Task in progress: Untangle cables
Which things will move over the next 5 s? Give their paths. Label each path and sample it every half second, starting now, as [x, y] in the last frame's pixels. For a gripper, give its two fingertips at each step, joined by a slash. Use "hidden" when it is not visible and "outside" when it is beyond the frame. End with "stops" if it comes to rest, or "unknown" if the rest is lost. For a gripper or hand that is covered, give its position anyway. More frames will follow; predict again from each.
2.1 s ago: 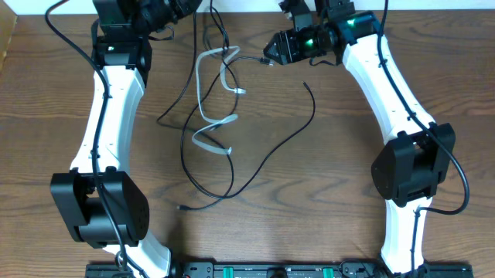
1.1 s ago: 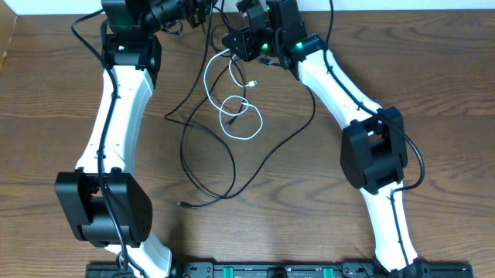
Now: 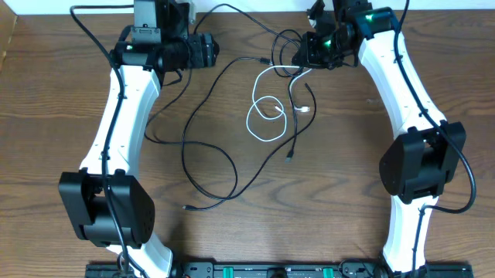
white cable: [275, 101] [276, 103] [276, 103] [261, 75] [259, 51] [247, 51] [232, 56] [235, 46] [232, 46] [241, 32] [245, 43]
long black cable: [228, 100] [234, 104] [234, 104] [239, 110] [241, 114] [236, 117] [232, 120] [234, 120] [234, 120] [254, 114] [257, 112]
robot's left gripper: [192, 48]/[219, 49] [259, 56]/[276, 74] [274, 66]/[285, 79] [274, 49]/[275, 50] [265, 12]/[266, 13] outside outside outside outside outside outside
robot's right gripper: [295, 62]/[295, 62] [301, 64]/[301, 64] [300, 64]/[300, 64] [308, 62]/[308, 62] [320, 57]/[336, 60] [306, 51]/[327, 49] [264, 69]/[283, 67] [251, 78]/[270, 77] [273, 93]/[275, 93] [322, 80]/[322, 80] [346, 82]/[346, 82]

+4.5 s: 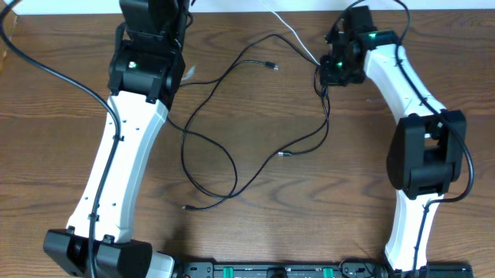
white cable: [241, 32] [245, 43] [249, 54] [252, 65] [262, 71] [350, 53] [478, 43] [470, 69] [485, 111] [489, 143] [489, 143]
long black cable: [254, 114] [257, 112] [261, 111] [265, 109] stops
robot's left gripper: outside outside outside outside [272, 8]/[272, 9] [208, 3]/outside [189, 0]/outside [188, 1]/outside [188, 2]/outside [218, 19]/[250, 17] [298, 50]/[322, 56]
robot's right gripper: [322, 80]/[322, 80] [346, 82]/[346, 82] [332, 80]/[346, 81] [300, 41]/[319, 18] [263, 26]/[267, 17] outside outside outside outside [443, 34]/[476, 49] [415, 38]/[448, 51]

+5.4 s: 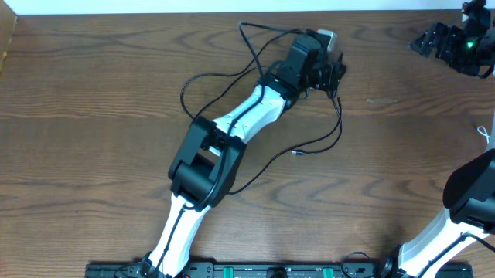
long black cable: [265, 109] [250, 101] [235, 93] [220, 85] [218, 87] [215, 88] [221, 80] [252, 41] [264, 45] [266, 54] [264, 63]
shorter black cable: [253, 132] [255, 131] [258, 131] [260, 130] [260, 130] [260, 130] [274, 126] [326, 119] [312, 136] [309, 139] [309, 139]
robot's left gripper: [328, 62]/[347, 68] [329, 74]/[330, 74] outside outside outside outside outside outside outside outside outside
robot's right gripper: [413, 43]/[446, 56] [412, 45]/[444, 59] [374, 44]/[407, 52] [322, 34]/[352, 31] [229, 60]/[243, 47] [196, 94]/[210, 84] [220, 83]/[220, 83] [296, 45]/[296, 45] [302, 19]/[302, 19] [269, 13]/[271, 11] [246, 18]/[252, 14]

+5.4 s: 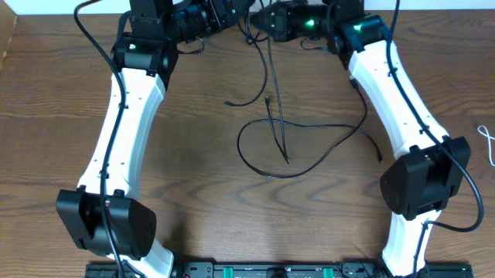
white cable: [489, 143] [489, 143] [489, 143] [489, 143] [479, 145] [476, 146] [478, 149] [481, 146] [483, 139] hidden hidden
long black cable: [263, 71] [351, 90] [439, 108] [460, 109] [447, 117] [444, 120] [444, 120] [450, 105] [457, 86] [454, 93] [452, 99]
robot's left gripper: [246, 0]/outside outside outside outside outside outside outside outside outside outside [171, 22]/[198, 14]
robot's right gripper: [253, 20]/[253, 20] outside outside outside [470, 63]/outside [398, 95]/[425, 103] [395, 128]/[408, 134] [407, 123]/[407, 123] outside [464, 63]/outside [341, 90]/[366, 94]

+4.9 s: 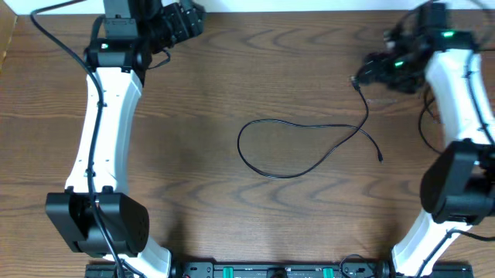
shorter black cable: [309, 139] [315, 146] [320, 153] [325, 161] [324, 161] [321, 160] [318, 160] [315, 159] [368, 127] [428, 97] [432, 104]
robot's left gripper: [177, 20]/[204, 12] [168, 23]/[195, 15] [168, 24]/[195, 15] [168, 25]/[195, 17] [168, 25]/[195, 16] [166, 25]/[194, 16] [166, 25]/[194, 16] [166, 25]/[194, 17] [166, 24]/[193, 15] [165, 17]/[193, 9] [165, 17]/[193, 9]
robot's right gripper: [352, 81]/[381, 86] [333, 120]/[351, 133] [343, 126]/[345, 129] [322, 114]/[343, 116] [328, 143]/[363, 155] [324, 114]/[354, 130] [328, 117]/[346, 123] [339, 123]/[339, 123] [397, 59]/[397, 59] outside outside

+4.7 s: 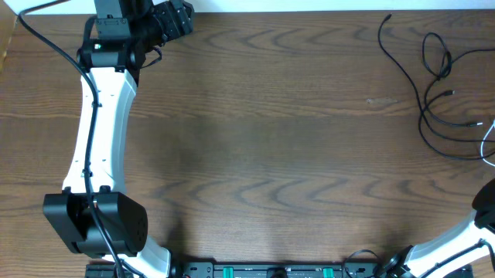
robot's left gripper: [165, 17]/[193, 9] [165, 17]/[193, 9] [164, 38]/[199, 26] [164, 38]/[199, 26] [164, 38]/[199, 26] [164, 38]/[199, 26] [164, 38]/[199, 26] [164, 38]/[199, 26] [162, 43]/[197, 31] [135, 34]/[180, 36] [124, 132]/[169, 134]
robot's right gripper: outside outside [440, 24]/[488, 25] [424, 31]/[470, 32] [418, 26]/[469, 22] [401, 85]/[457, 78] [382, 149]/[430, 147] [379, 156]/[426, 154] stops

